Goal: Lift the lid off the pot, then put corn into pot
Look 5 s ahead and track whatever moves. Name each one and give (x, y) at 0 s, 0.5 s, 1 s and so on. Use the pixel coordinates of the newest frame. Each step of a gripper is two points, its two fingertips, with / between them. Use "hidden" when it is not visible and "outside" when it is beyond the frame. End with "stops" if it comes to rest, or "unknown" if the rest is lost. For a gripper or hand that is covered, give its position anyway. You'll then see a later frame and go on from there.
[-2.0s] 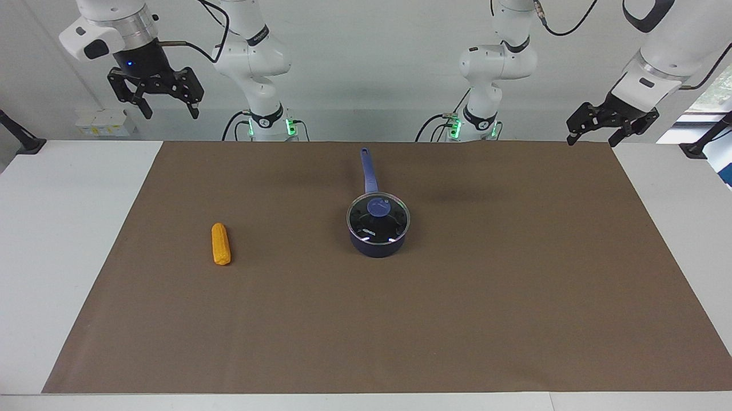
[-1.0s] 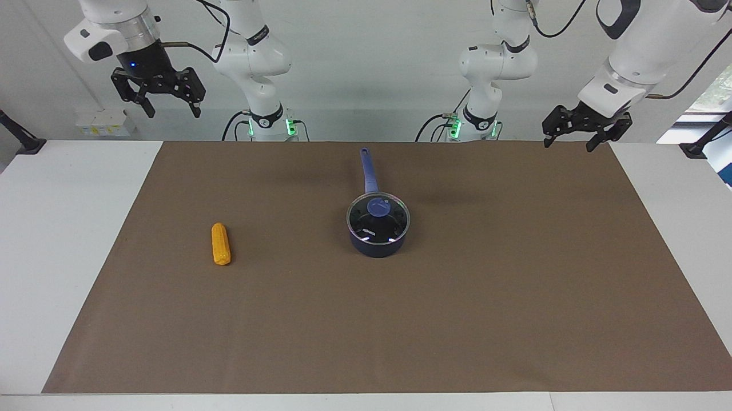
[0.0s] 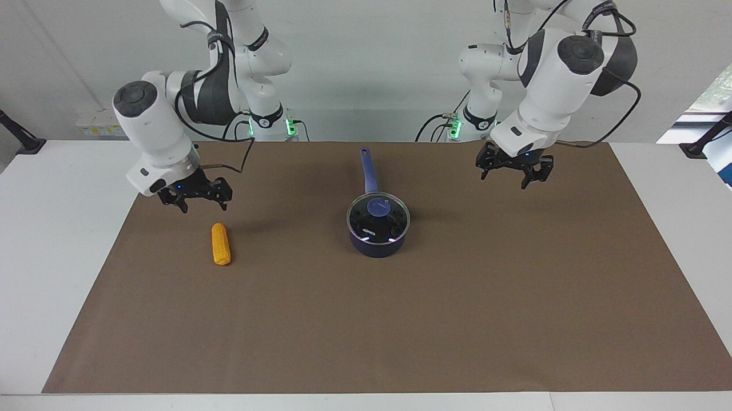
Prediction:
yellow corn cob: (221, 243) (221, 243) (221, 243) (221, 243) (220, 245) (223, 245) (233, 230) (247, 196) (321, 195) (372, 208) (381, 214)
glass lid with blue knob: (379, 217) (379, 217) (379, 217) (379, 217) (379, 217) (379, 217) (389, 219) (449, 232) (507, 236) (535, 228) (533, 220)
robot's left gripper: (460, 187)/(495, 195) (411, 200)/(444, 205) (373, 199)/(405, 201) (363, 204)/(395, 206) (362, 211)/(393, 213) (366, 214)/(388, 215) (376, 209)/(400, 210) (440, 226)/(466, 229) (498, 230)/(524, 235) (529, 224)/(553, 228) (526, 213)/(548, 217)
robot's right gripper: (194, 229)/(229, 227) (202, 254)/(235, 248) (207, 256)/(239, 249) (206, 254)/(237, 245) (214, 255)/(228, 251) (218, 256)/(231, 252) (234, 226)/(248, 223) (238, 204)/(253, 201) (321, 200)/(335, 198) (367, 216)/(380, 214) (375, 222)/(387, 221)

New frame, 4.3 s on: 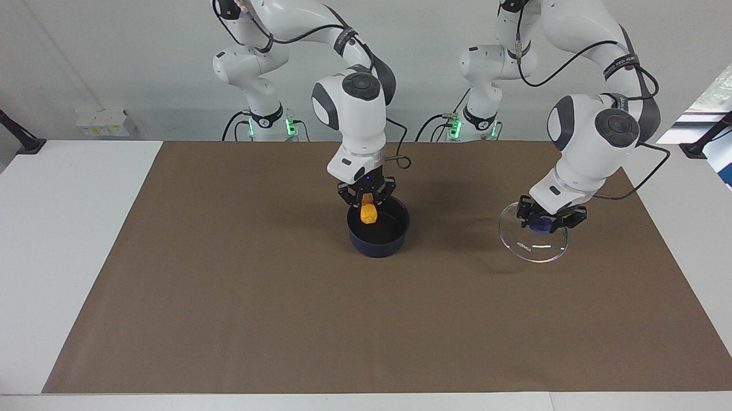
yellow corn cob: (367, 205) (382, 212) (380, 217) (376, 225) stops
robot's left gripper: (524, 226)/(550, 231) (529, 214)/(551, 218) (522, 212)/(549, 217) (539, 211)/(574, 214) (567, 189)/(604, 188) (582, 173)/(619, 169) (582, 164)/(621, 161) (577, 161)/(617, 160) (572, 154)/(611, 153) stops
robot's right gripper: (360, 212)/(373, 211) (376, 220)/(389, 219) (374, 224)/(386, 223) (369, 227)/(389, 225) (363, 227)/(395, 224) (310, 211)/(347, 211) (240, 171)/(280, 172) (178, 120)/(220, 120) (159, 120)/(201, 121) (165, 121)/(207, 121) (166, 122)/(207, 122)

